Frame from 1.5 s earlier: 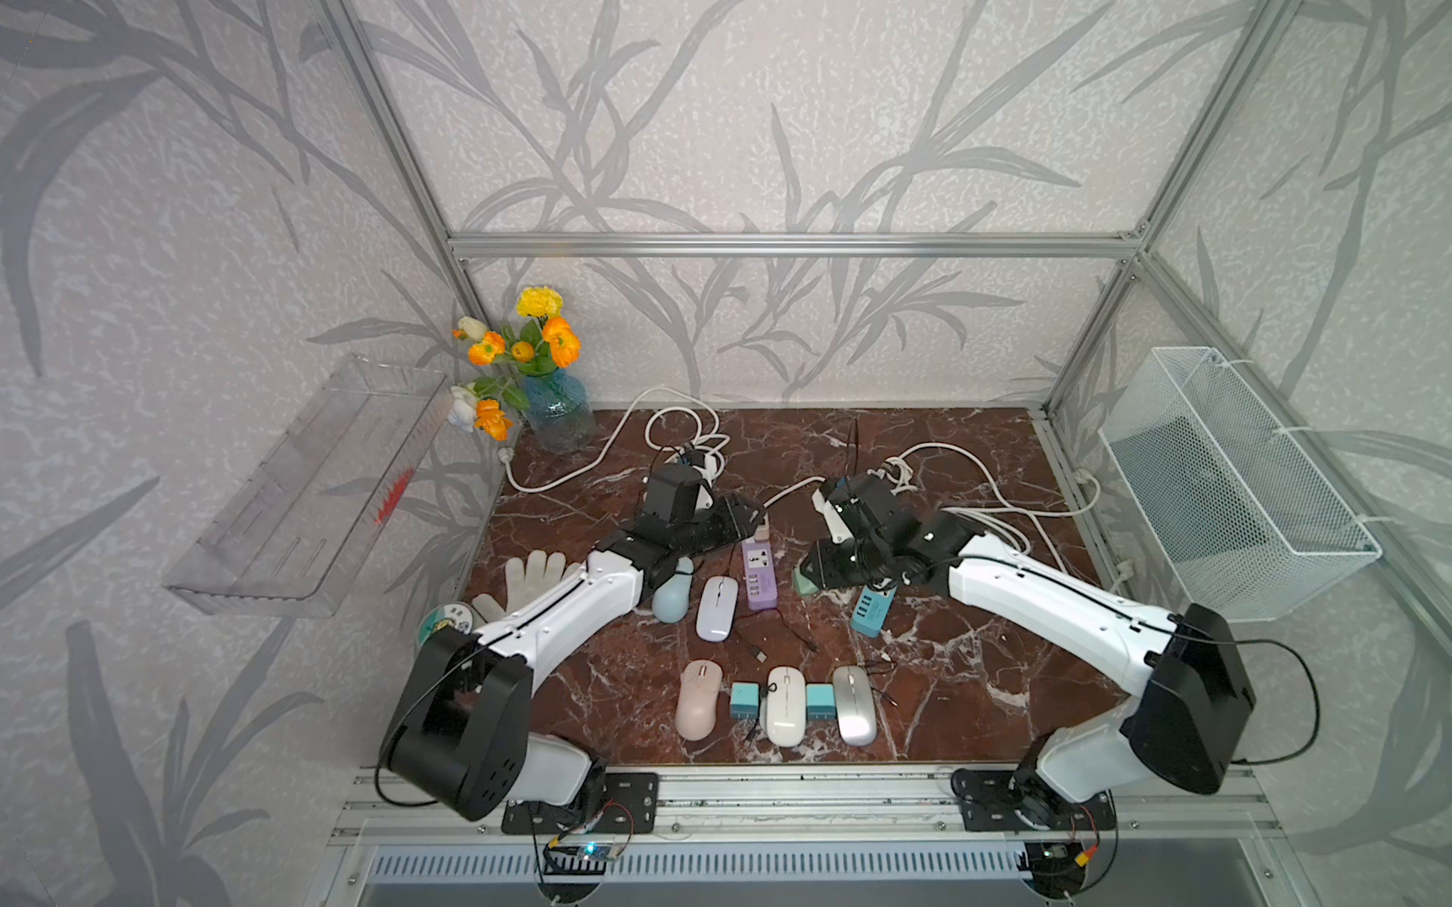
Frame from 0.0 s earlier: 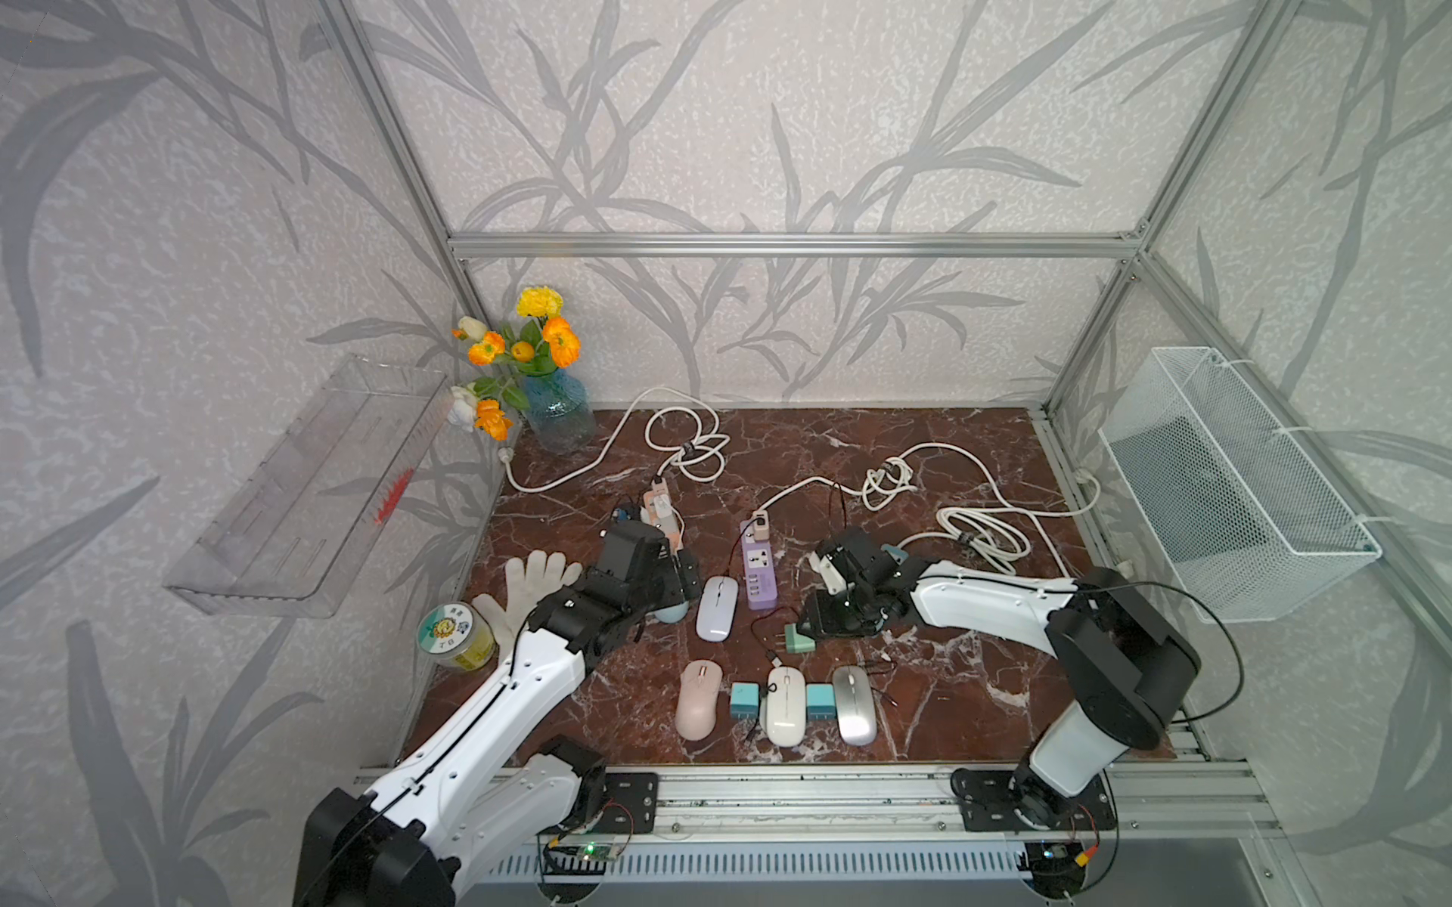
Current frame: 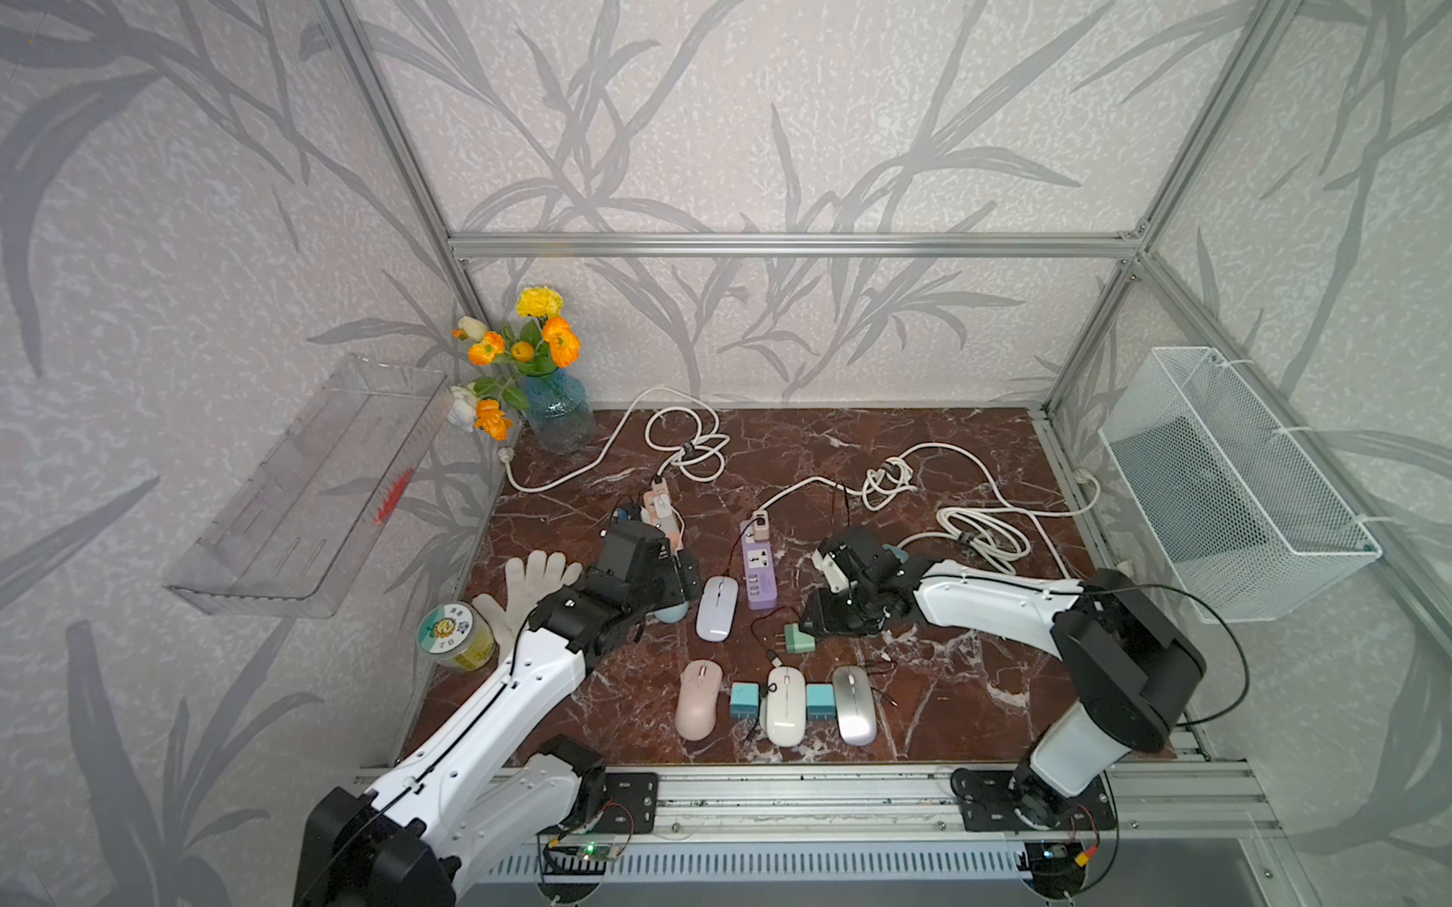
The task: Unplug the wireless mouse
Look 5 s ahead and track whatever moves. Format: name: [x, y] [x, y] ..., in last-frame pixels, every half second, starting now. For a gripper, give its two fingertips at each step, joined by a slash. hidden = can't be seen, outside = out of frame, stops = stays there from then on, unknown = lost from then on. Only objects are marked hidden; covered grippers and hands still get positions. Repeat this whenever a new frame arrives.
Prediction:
lavender mouse: [717, 608] [717, 608] [717, 608] [717, 608] [717, 599] [720, 589] [724, 582] [724, 580] [719, 595] [702, 625] [659, 672]
robot's left gripper: [642, 578]/[696, 564] [671, 617]/[719, 615] [697, 596]/[743, 600] [702, 611]/[737, 617] [704, 607]/[736, 611] [704, 594]/[736, 598] [707, 592]/[738, 600] [708, 589]/[739, 597] [705, 594]/[736, 601] [685, 629]/[718, 627] [625, 683]/[662, 671]
robot's right gripper: [800, 627]/[821, 628] [813, 583]/[837, 580] [824, 578]/[847, 575] [826, 579]/[848, 575] [829, 572]/[851, 569] [769, 538]/[790, 539] [728, 534]/[745, 541] [721, 535]/[732, 540] [724, 534]/[726, 534] [724, 505]/[726, 506] [720, 539]/[722, 539]

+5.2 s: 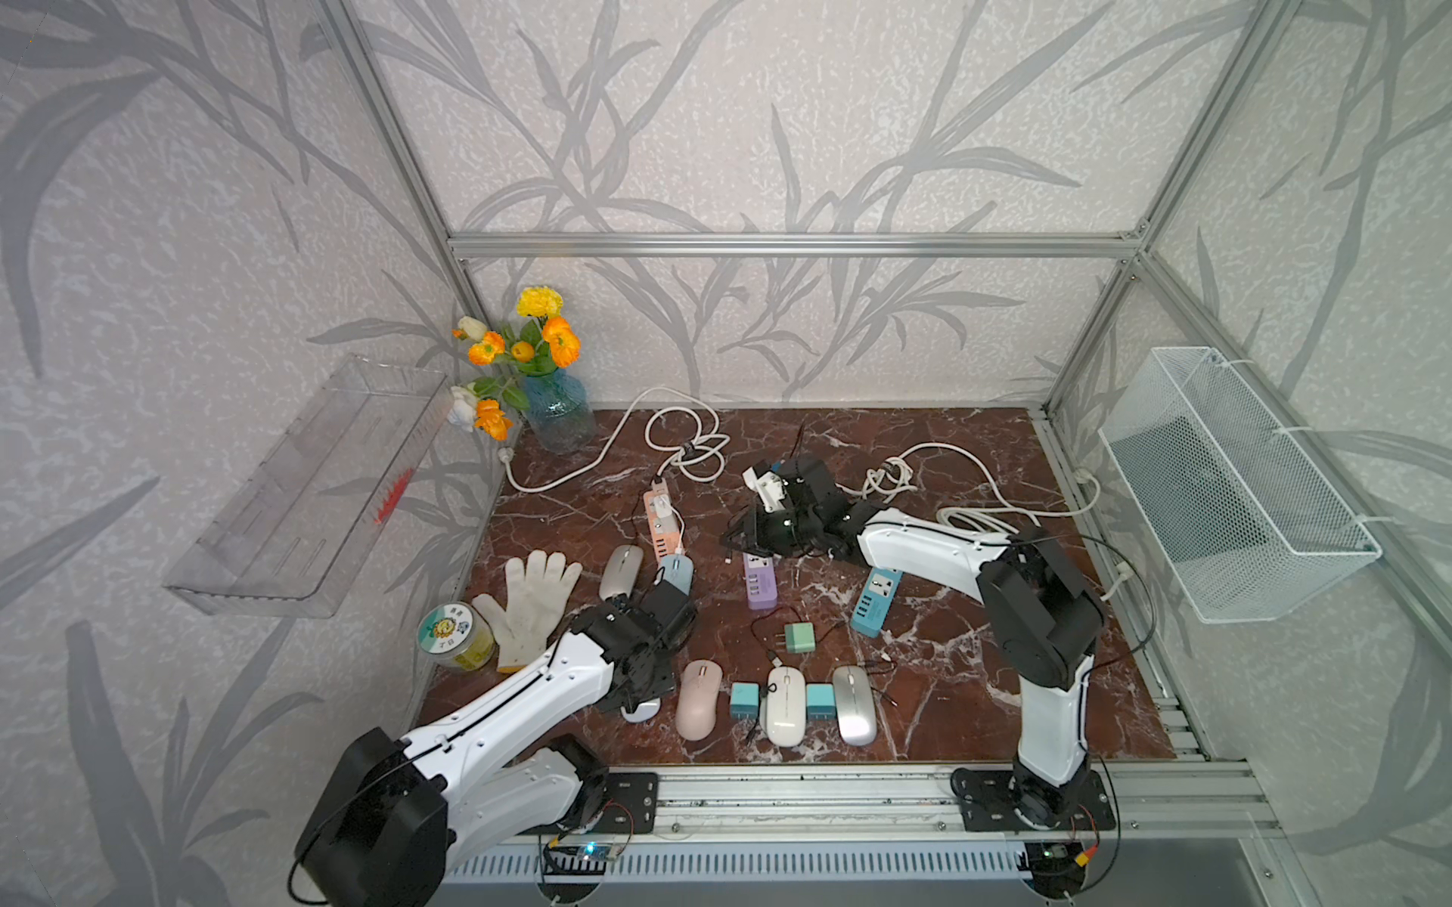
pink charger cube: hidden hidden hidden [760, 526] [760, 526] [760, 526] [760, 526] [761, 527] [771, 521] [794, 502] [810, 493]
robot's left gripper: [620, 695]/[656, 683] [623, 709]/[668, 693] [642, 637]/[682, 624] [720, 562]/[727, 560] [746, 544]/[747, 543] [752, 556]/[753, 555] [752, 556]/[752, 556] [752, 556]/[753, 555] [752, 552]/[753, 551] [749, 547]/[761, 539] [727, 461]/[775, 485]
robot's right gripper: [721, 539]/[722, 540] [726, 544]/[728, 545] [743, 547]/[745, 547] [772, 527]/[797, 525] [753, 497]/[782, 493] [745, 504]/[773, 498] [751, 526]/[773, 520] [751, 528]/[764, 524] [750, 522]/[764, 518] [771, 498]/[786, 495] [803, 487]/[815, 483]

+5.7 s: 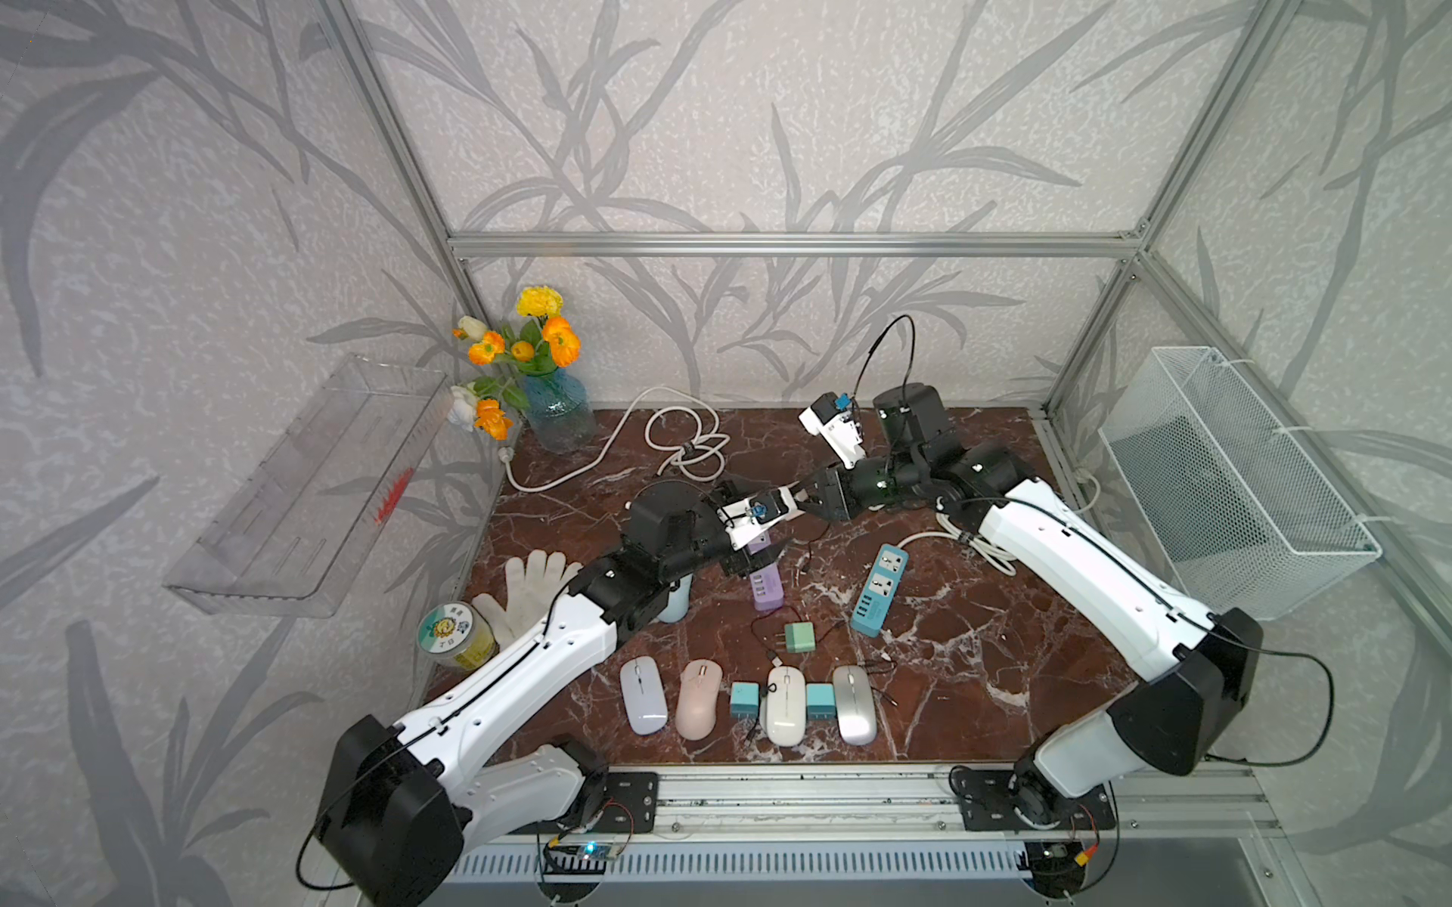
pink charger cube: [789, 497] [792, 499] [791, 498] [787, 497] [787, 497] hidden hidden hidden hidden [703, 633] [703, 633]
robot's left gripper: [771, 487]/[794, 535] [783, 496]/[796, 523] [778, 493]/[792, 518] [774, 492]/[788, 517] [772, 495]/[787, 521] [753, 538]/[766, 563] [712, 586]/[734, 597] [698, 616]/[722, 617] [688, 626]/[727, 626] [635, 584]/[684, 573] [604, 598]/[664, 576]
robot's right gripper: [784, 499]/[793, 494] [770, 512]/[779, 507] [779, 517]/[800, 506] [796, 518]/[806, 512] [804, 511]/[805, 511] [839, 486]/[840, 485] [819, 512]/[821, 511] [803, 537]/[805, 537] [796, 545]/[798, 545] [755, 562]/[757, 561] [710, 594]/[712, 594]

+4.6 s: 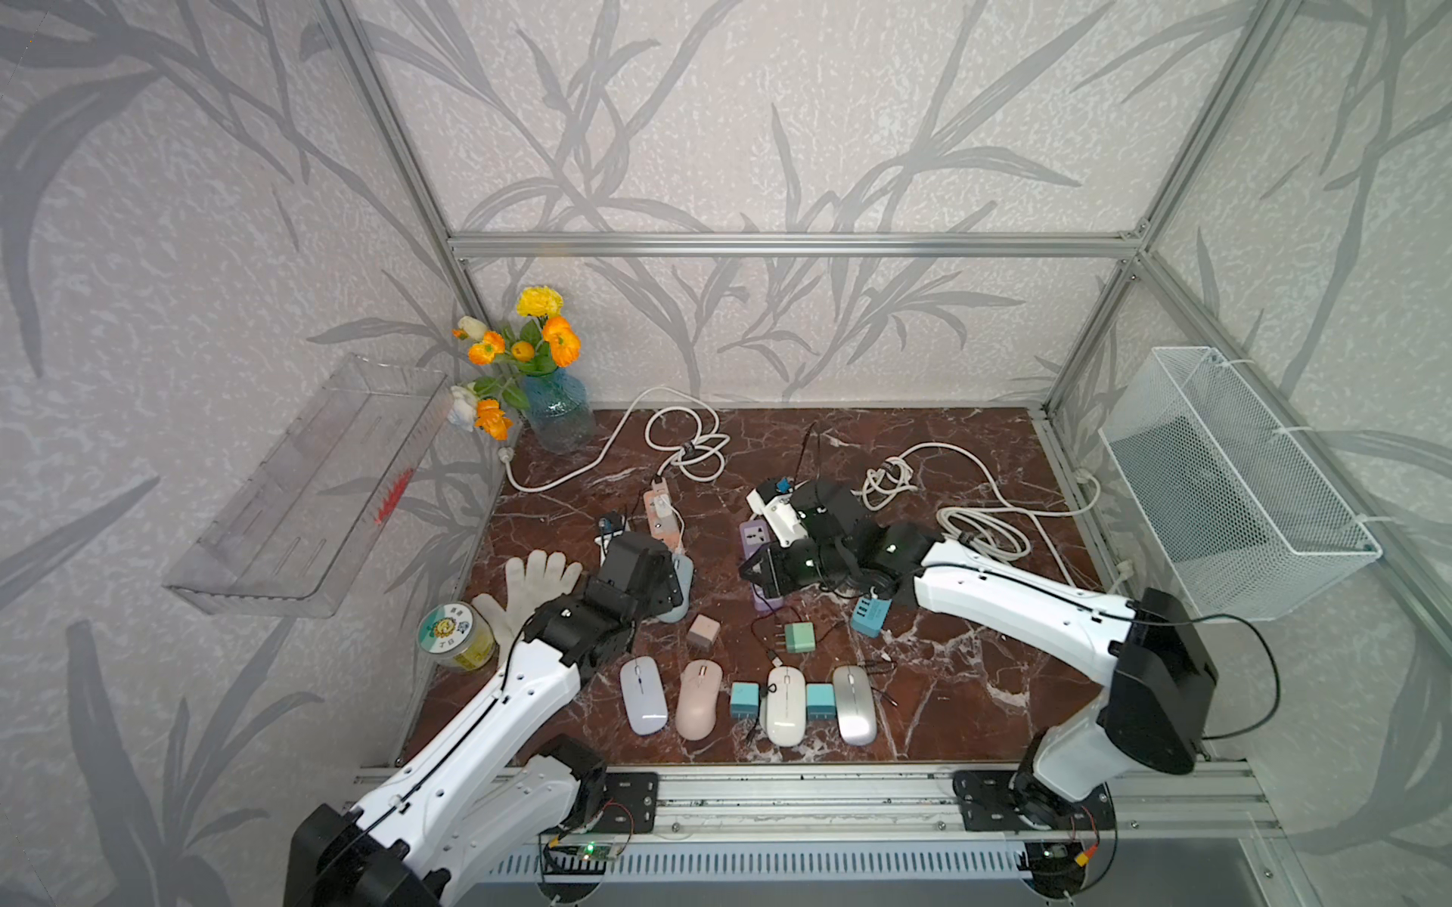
robot's left gripper: [618, 587]/[668, 571] [604, 602]/[664, 578] [619, 614]/[676, 590] [630, 597]/[678, 584] [648, 583]/[692, 579] [656, 584]/[695, 586] [655, 589]/[688, 590] [654, 570]/[688, 570] [665, 580]/[698, 581] [676, 571]/[708, 578] [676, 567]/[707, 575]
robot's right gripper: [740, 572]/[741, 571] [714, 599]/[715, 599] [732, 599]/[739, 599] [733, 576]/[754, 573] [781, 555]/[801, 553] [784, 561]/[803, 559] [785, 560]/[803, 558] [778, 552]/[795, 550] [707, 522]/[727, 527] [688, 516]/[706, 521] [686, 522]/[693, 524]

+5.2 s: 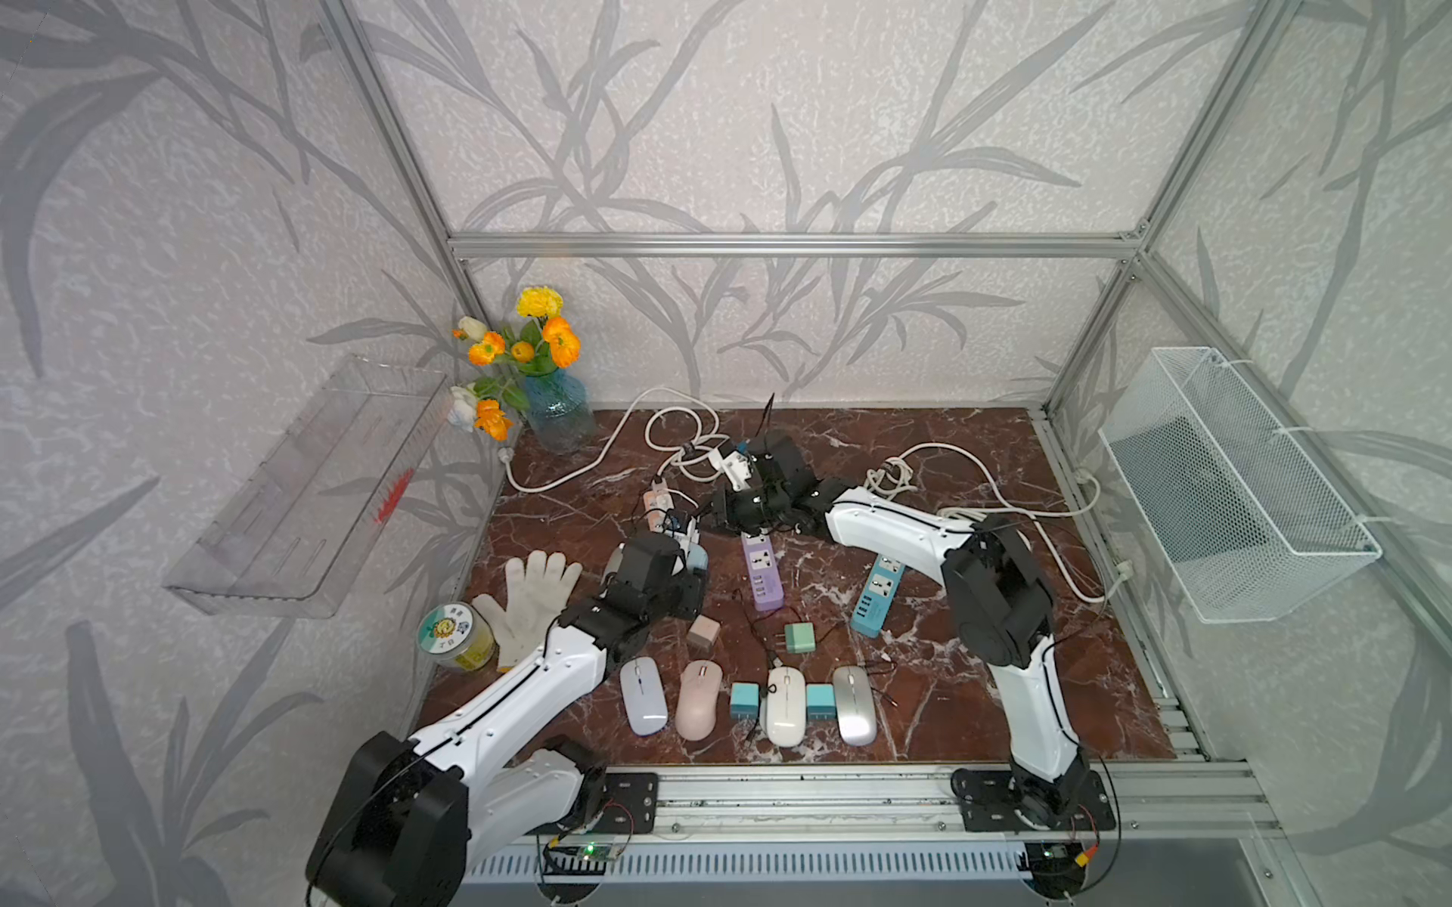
light blue mouse: [690, 569] [690, 573] [691, 579] [692, 577] [693, 571] [701, 598] [704, 640] [690, 635] [675, 631] [665, 626] hidden
orange power strip: [662, 524] [662, 524] [662, 524] [663, 523] [665, 522] [696, 511] [740, 494] [740, 494] [740, 494] [739, 499] [715, 542]
robot's left gripper: [675, 568]/[707, 576] [677, 573]/[709, 575] [678, 585]/[710, 585] [680, 583]/[712, 584] [679, 574]/[711, 574] [705, 622]/[735, 627] [695, 625]/[726, 629] [649, 627]/[683, 620] [652, 631]/[685, 626] [645, 621]/[680, 617] [620, 589]/[657, 576]
robot's right gripper: [686, 521]/[688, 521] [680, 516]/[682, 517] [679, 523]/[680, 524] [678, 519]/[680, 520] [672, 509]/[673, 510] [679, 446]/[680, 447] [683, 463]/[685, 463] [681, 480]/[683, 480] [700, 516]/[702, 517] [697, 505]/[699, 505] [666, 497]/[668, 497]

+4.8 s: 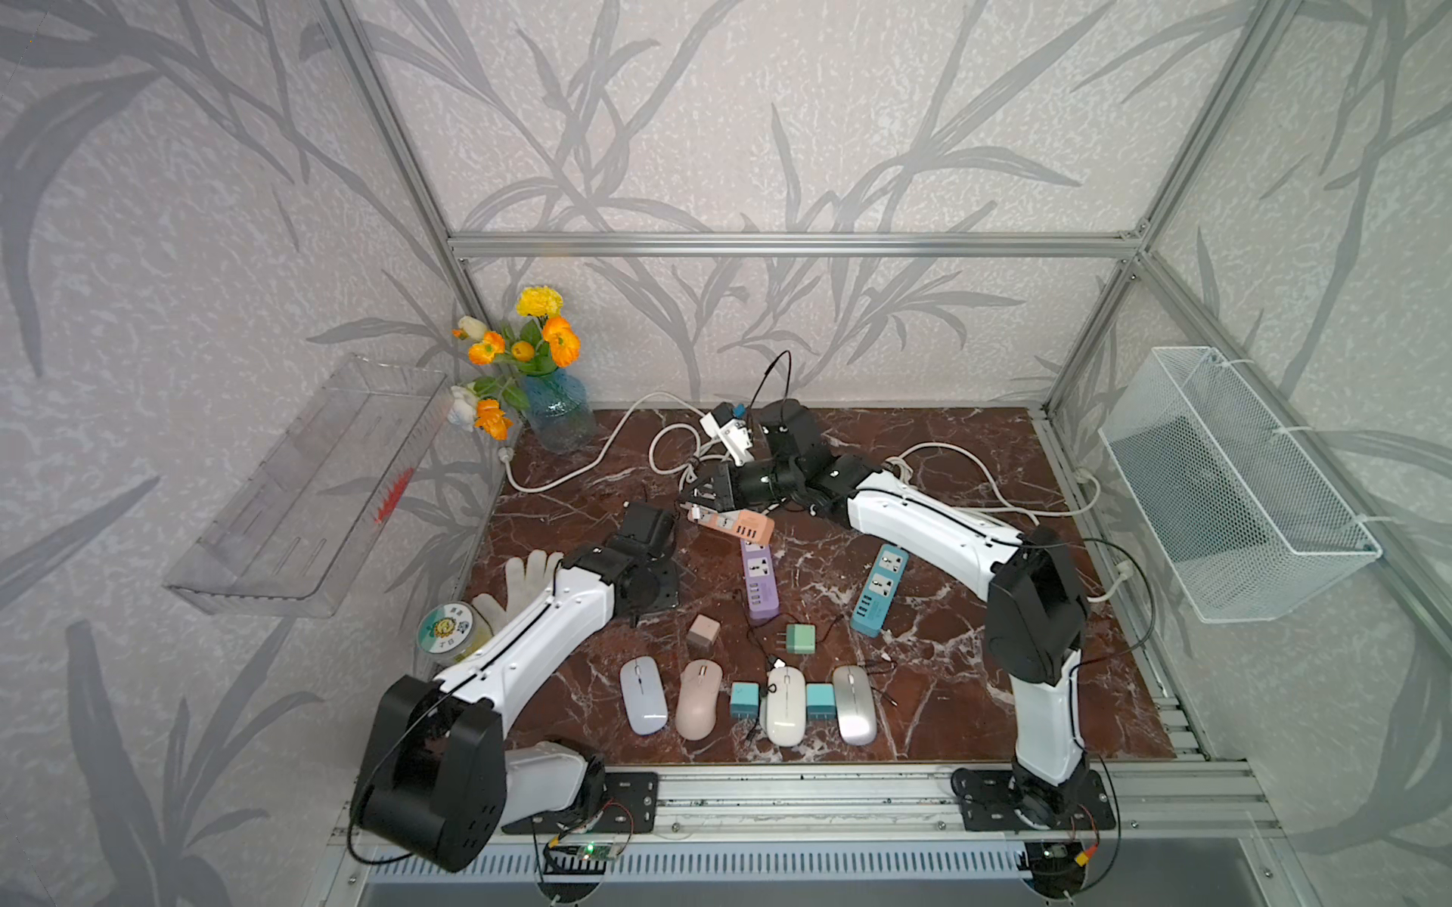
orange power strip: [733, 522] [696, 565] [678, 585] [678, 585] [674, 589] [669, 595] [667, 596] [672, 591] [678, 585] stops
robot's left gripper: [633, 598]/[671, 591] [617, 589]/[653, 575] [618, 592]/[644, 576] [625, 602]/[644, 585] [608, 598]/[622, 577] [603, 599]/[617, 577] [606, 597]/[620, 575] [627, 602]/[639, 585] [647, 588]/[653, 579] [645, 583]/[650, 576] [661, 552]/[662, 551]
robot's right gripper: [681, 494]/[682, 494] [674, 520]/[675, 520] [692, 540]/[710, 535] [676, 557]/[695, 546] [653, 578]/[678, 559] [647, 560]/[672, 543] [653, 570]/[674, 556] [658, 565]/[672, 557] [669, 554]/[686, 546] stops

